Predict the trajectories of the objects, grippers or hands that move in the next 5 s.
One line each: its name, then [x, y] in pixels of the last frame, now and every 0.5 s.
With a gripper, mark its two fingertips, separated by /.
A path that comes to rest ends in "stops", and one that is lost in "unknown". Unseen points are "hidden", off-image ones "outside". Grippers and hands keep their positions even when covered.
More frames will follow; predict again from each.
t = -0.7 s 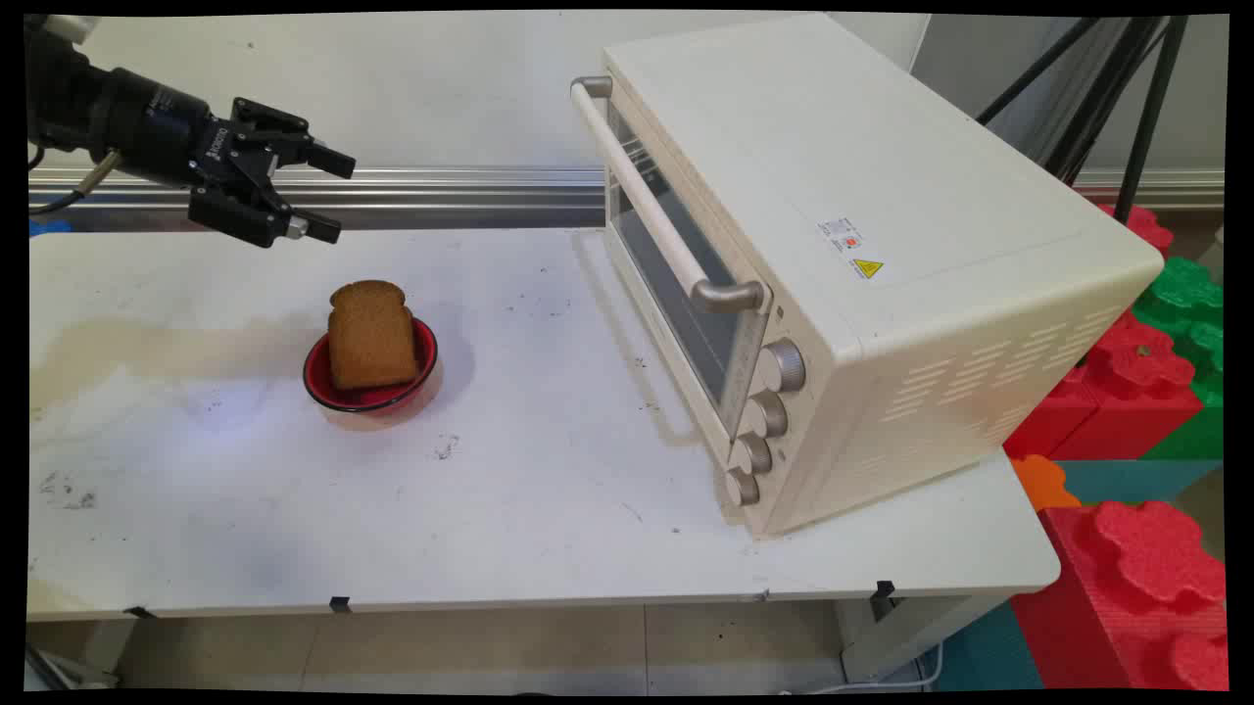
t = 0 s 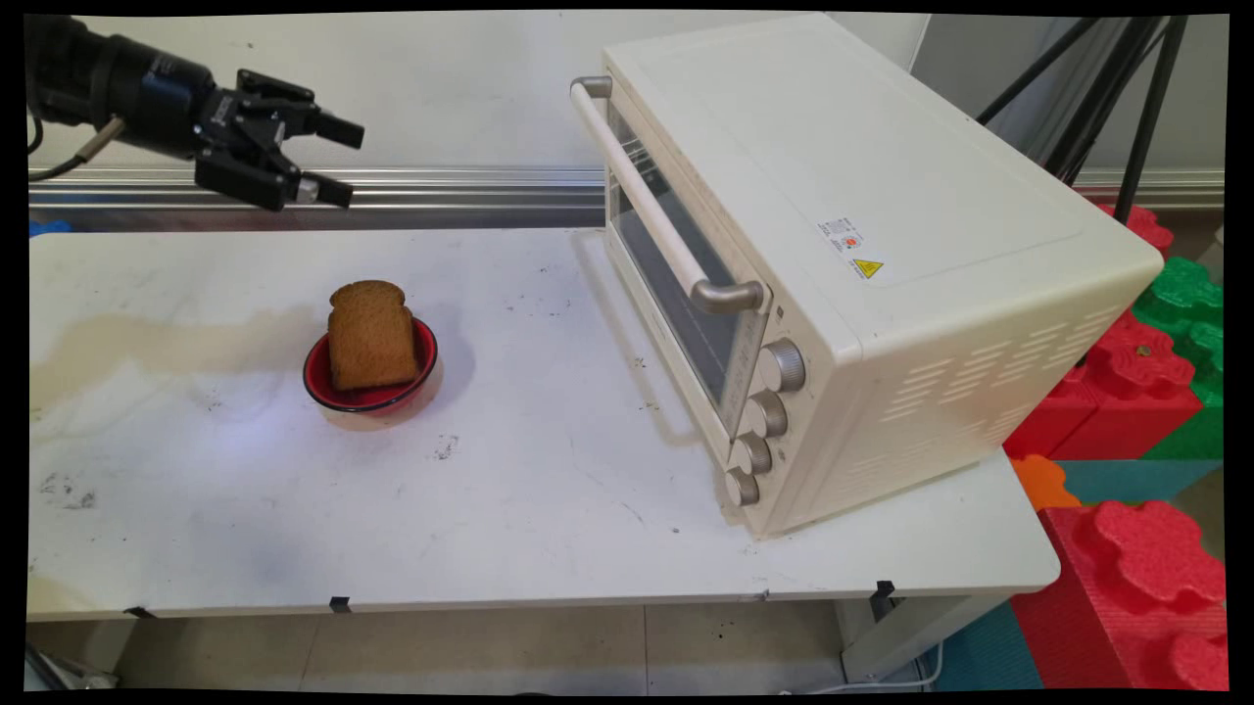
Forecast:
black robot gripper: [351, 196]/[363, 137] [403, 169]/[409, 113] [456, 141]/[455, 88] [507, 122]/[500, 70] [554, 132]/[542, 79] [601, 143]/[584, 89] [633, 148]/[615, 98] [638, 134]/[622, 116] [640, 127]/[628, 130] [631, 133]/[622, 139] [616, 143]/[606, 149]

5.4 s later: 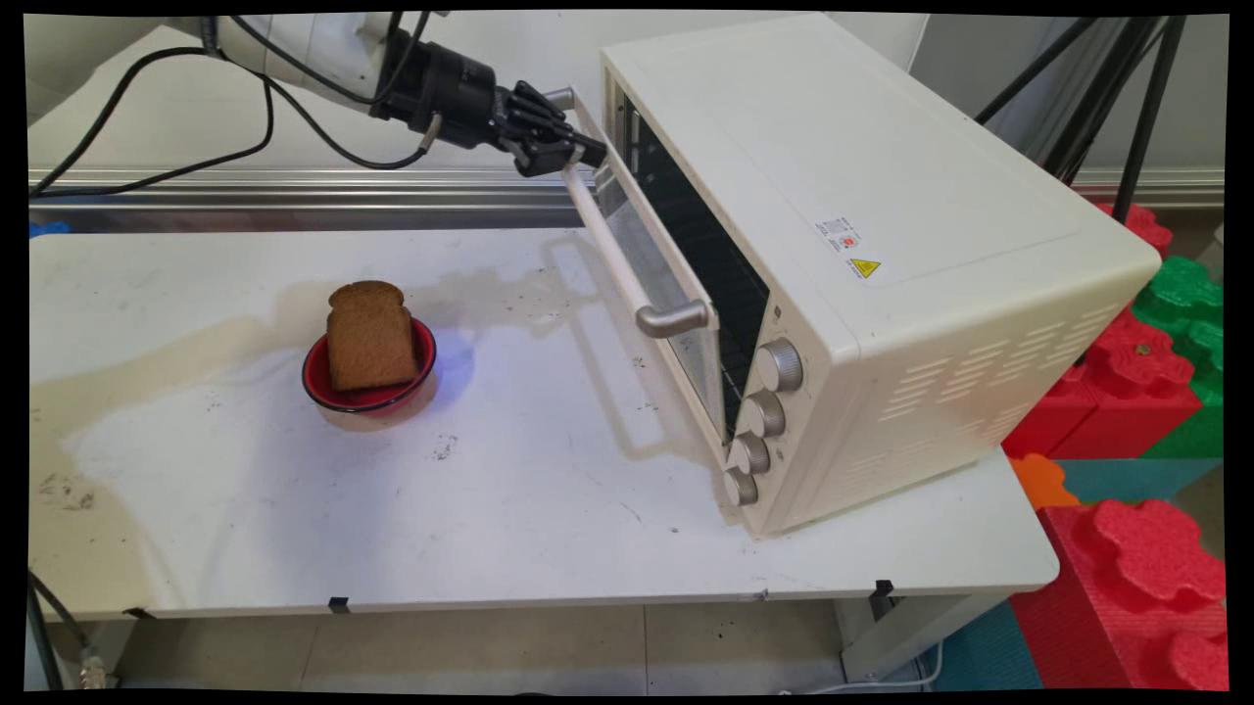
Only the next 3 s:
glass toaster oven door with handle: [649, 262] [630, 271] [614, 282] [593, 297] [580, 312] [574, 324] [568, 335]
black robot gripper: [604, 151]/[594, 157] [574, 172]/[565, 178] [548, 199]/[538, 204] [514, 233]/[504, 237] [492, 265]/[483, 268] [478, 287]/[469, 289] [466, 302]/[457, 304]

